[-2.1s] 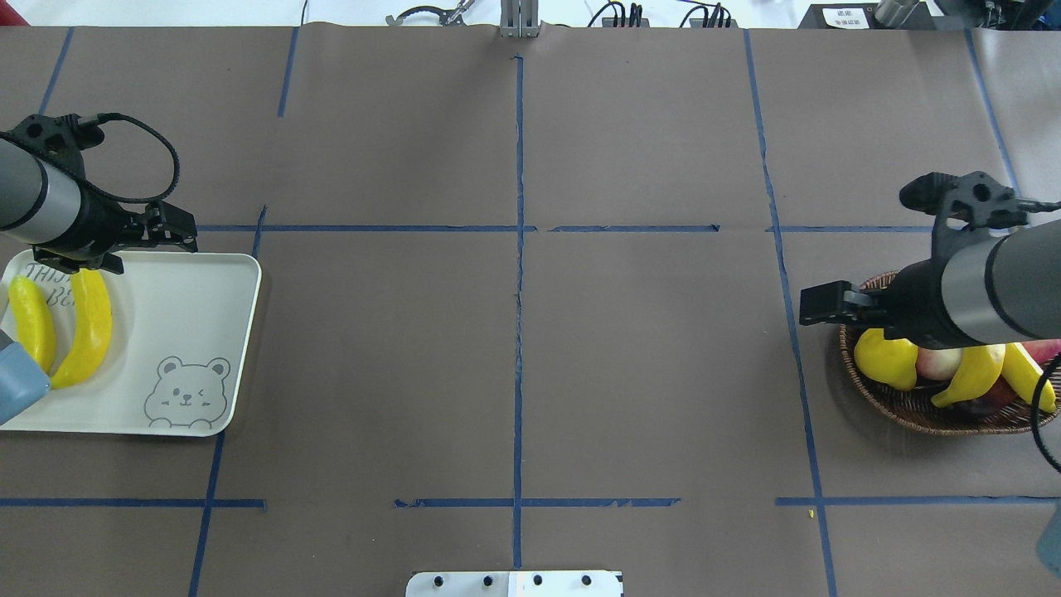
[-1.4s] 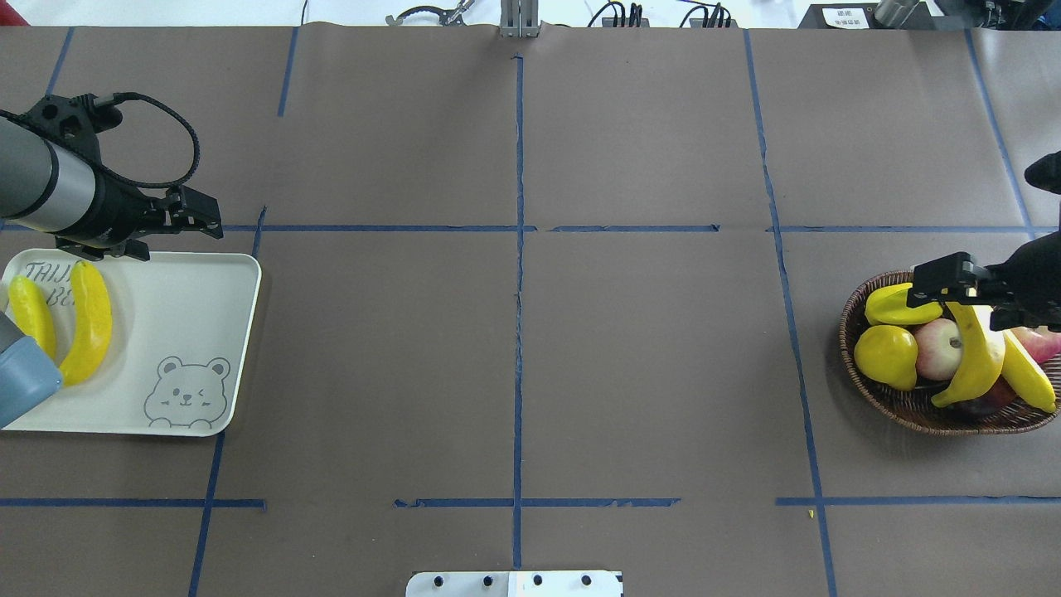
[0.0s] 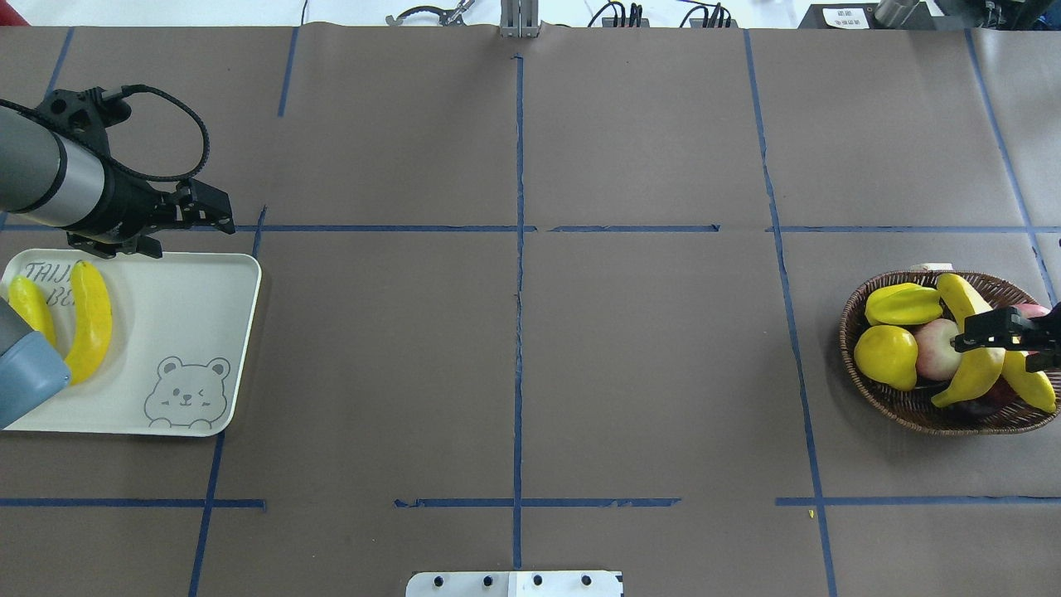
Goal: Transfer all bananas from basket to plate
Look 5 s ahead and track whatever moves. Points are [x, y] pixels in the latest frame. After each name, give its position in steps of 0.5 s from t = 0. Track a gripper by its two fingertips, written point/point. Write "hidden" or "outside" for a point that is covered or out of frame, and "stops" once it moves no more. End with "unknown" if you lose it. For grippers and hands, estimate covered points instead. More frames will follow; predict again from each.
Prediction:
curved darker yellow banana: [978, 340] [978, 340] [977, 340] [981, 316] [986, 292] [910, 274] [739, 265] [606, 270] [522, 284] [481, 285] [474, 289]
robot's left gripper: [162, 248]/[229, 227] [163, 249]/[229, 228] [161, 250]/[228, 229] [160, 252]/[226, 230] [159, 252]/[226, 231] [163, 250]/[230, 228] [205, 235]/[271, 212] [306, 242]/[366, 207] [371, 238]/[424, 190] [417, 238]/[463, 183] [436, 267]/[483, 216]
robot's right gripper: [955, 346]/[1020, 364] [947, 343]/[1012, 361] [947, 344]/[998, 358] [952, 343]/[978, 350] [975, 314]/[1002, 323] [904, 234]/[932, 244] [717, 241]/[746, 245] [581, 294]/[613, 293] [500, 310]/[534, 307] [461, 309]/[495, 307] [456, 308]/[490, 306]

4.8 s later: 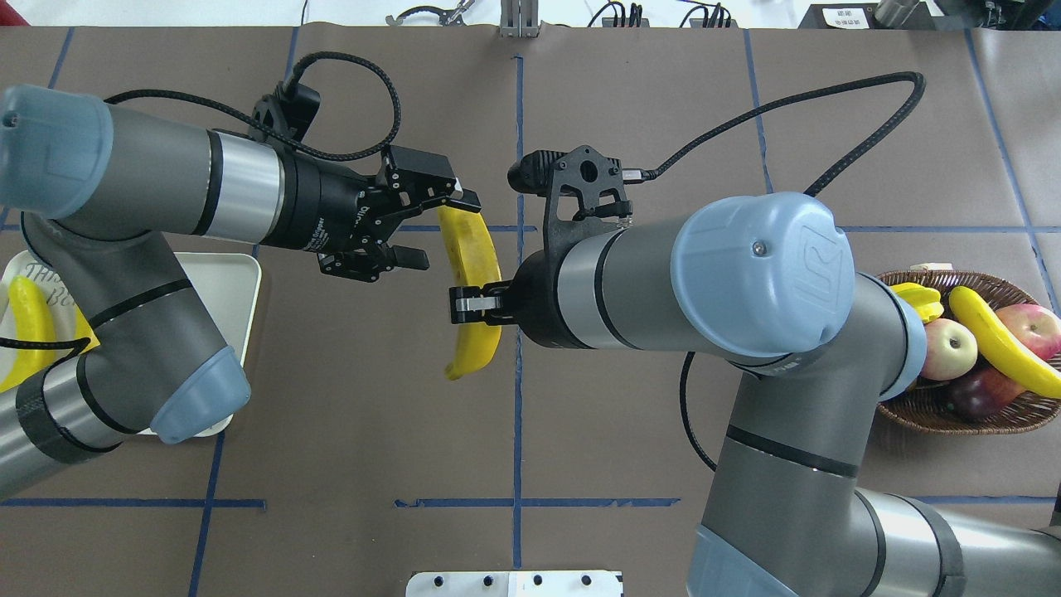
curved darker yellow banana: [474, 287] [473, 293] [469, 298] [447, 295] [403, 282] [272, 299] [176, 315] [148, 320] stops
robot's left gripper: [429, 257]/[476, 205] [443, 273]/[489, 224] [465, 261]/[485, 240] [461, 257]/[478, 238] [418, 239]/[435, 222] [277, 254]/[296, 244] [171, 280]/[192, 271] [142, 289]/[163, 281] [125, 290]/[160, 279] [80, 271]/[142, 255] [85, 248]/[146, 225]
robot's right gripper: [457, 308]/[491, 306] [455, 312]/[489, 309] [450, 324]/[486, 321] [428, 327]/[510, 322] [456, 318]/[539, 320] [516, 308]/[596, 312] [521, 306]/[600, 310] [520, 307]/[600, 311] [521, 306]/[600, 310] [598, 290]/[674, 295] [752, 293]/[825, 279]

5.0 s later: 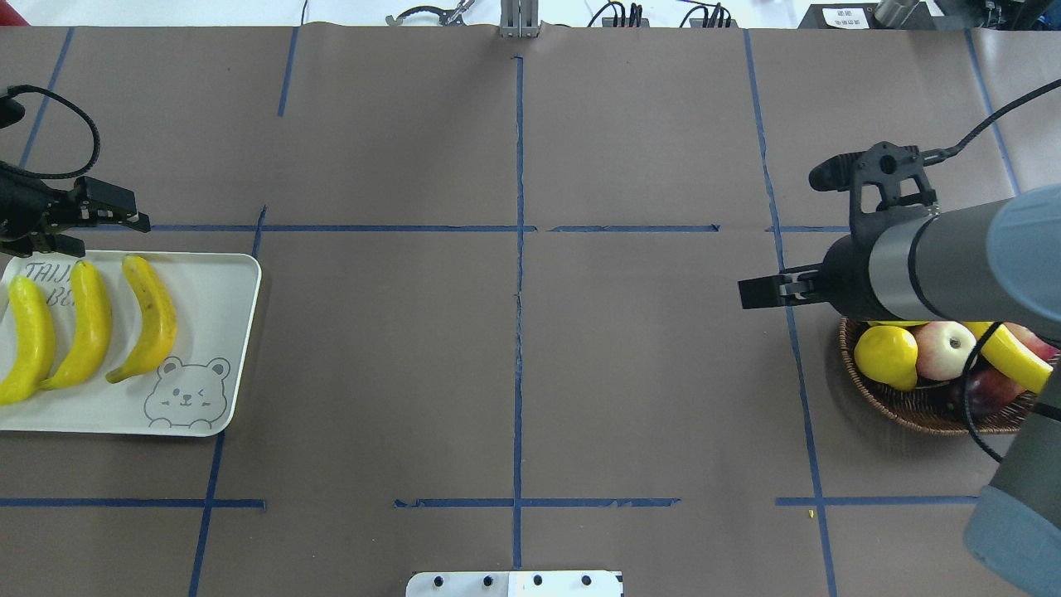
bright yellow banana: [1005, 348] [1005, 348] [1005, 348] [1005, 348] [1005, 348] [1005, 348] [1005, 348] [1008, 336] [1012, 320] [990, 282] [890, 240]
robot's left gripper: [84, 249]/[145, 227] [110, 243]/[170, 215] [133, 250]/[192, 223] [141, 251]/[200, 224] [142, 252]/[201, 225] [144, 251]/[203, 224] [144, 251]/[203, 224] [145, 251]/[204, 224] [145, 251]/[204, 225] [154, 249]/[212, 221] [189, 247]/[247, 218]
robot's right gripper: [742, 292]/[816, 279] [874, 307]/[945, 272] [957, 315]/[1028, 271] [988, 336]/[1054, 295] [997, 363]/[1058, 323] [999, 384]/[1057, 343] [1002, 390]/[1051, 354] [1010, 381]/[1038, 362] [1016, 368]/[1044, 349] [984, 328]/[1010, 311] [875, 277]/[901, 267]

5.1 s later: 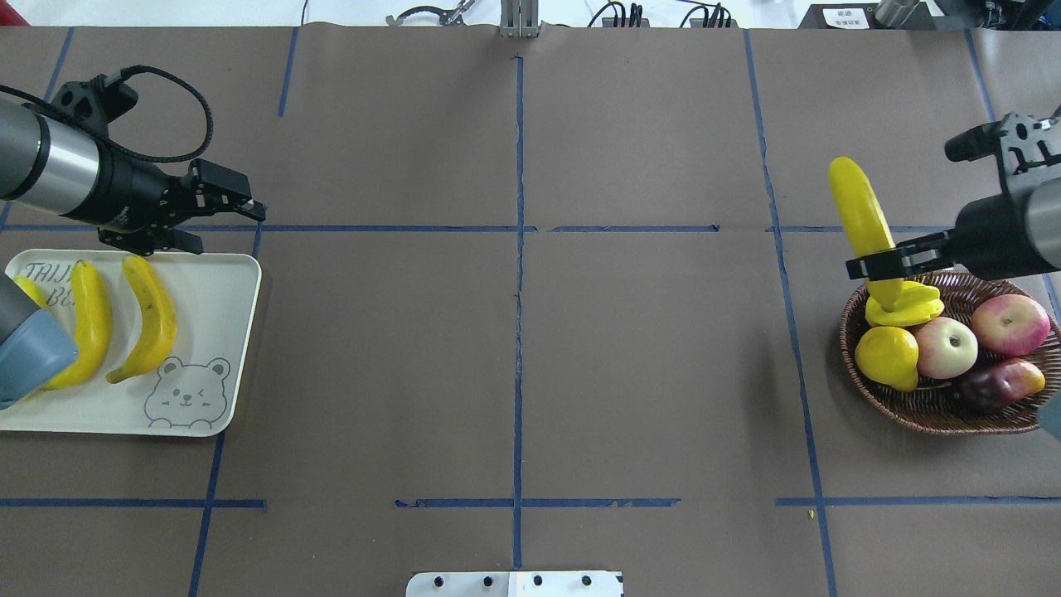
bright yellow banana: [867, 231] [696, 252] [554, 269] [506, 276] [484, 285] [484, 285] [484, 286] [481, 290] [466, 286] [414, 279] [308, 280]
robot's left gripper: [203, 244]/[260, 215] [275, 236]/[329, 196] [342, 222]/[395, 172] [396, 220]/[442, 164] [435, 238]/[483, 183] [457, 268]/[507, 215] [466, 280]/[515, 231] [482, 269]/[507, 245] [476, 267]/[500, 242] [413, 260]/[439, 240] [300, 260]/[331, 248]
robot's right gripper: [840, 270]/[866, 263] [666, 275]/[694, 272] [521, 305]/[552, 303] [470, 313]/[504, 309] [456, 324]/[489, 320] [455, 325]/[488, 320] [455, 325]/[489, 321] [451, 329]/[490, 326] [444, 334]/[516, 333] [492, 326]/[568, 329] [553, 317]/[626, 322]

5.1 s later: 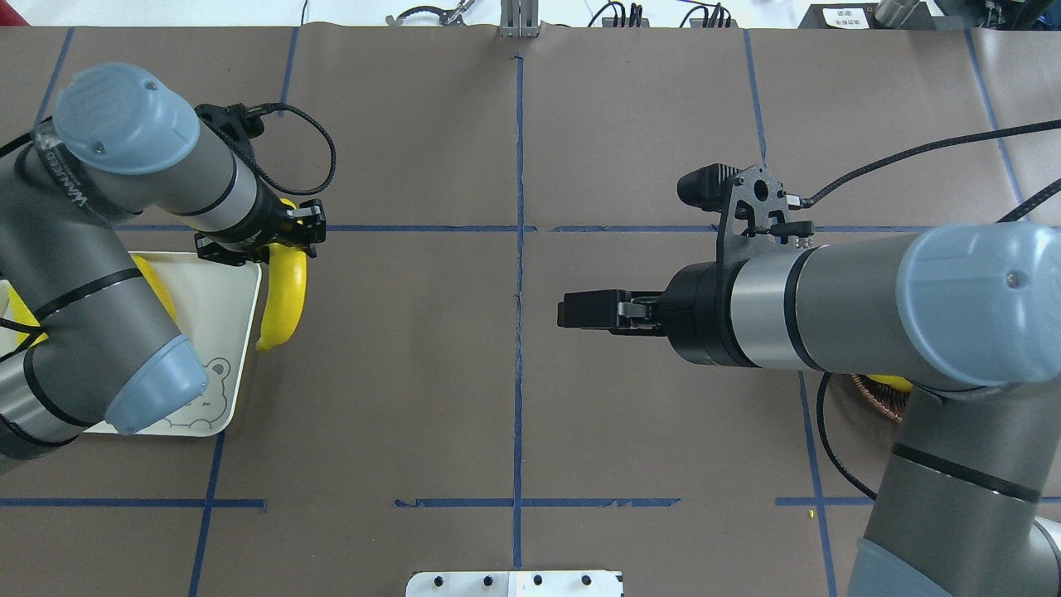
bright yellow banana: [285, 280] [217, 295] [194, 311] [197, 324] [202, 332] stops
robot's left gripper: [281, 260]/[313, 251] [209, 272]/[243, 268] [180, 286]/[213, 283] [184, 305]/[217, 303] [159, 304]/[230, 300] [106, 250]/[187, 256] outside/[68, 209] outside outside outside outside
robot's right gripper: [560, 315]/[633, 320] [570, 312]/[642, 318] [570, 312]/[642, 318] [576, 314]/[648, 320] [588, 306]/[659, 313] [693, 275]/[766, 265] [880, 216]/[940, 195] outside outside outside outside

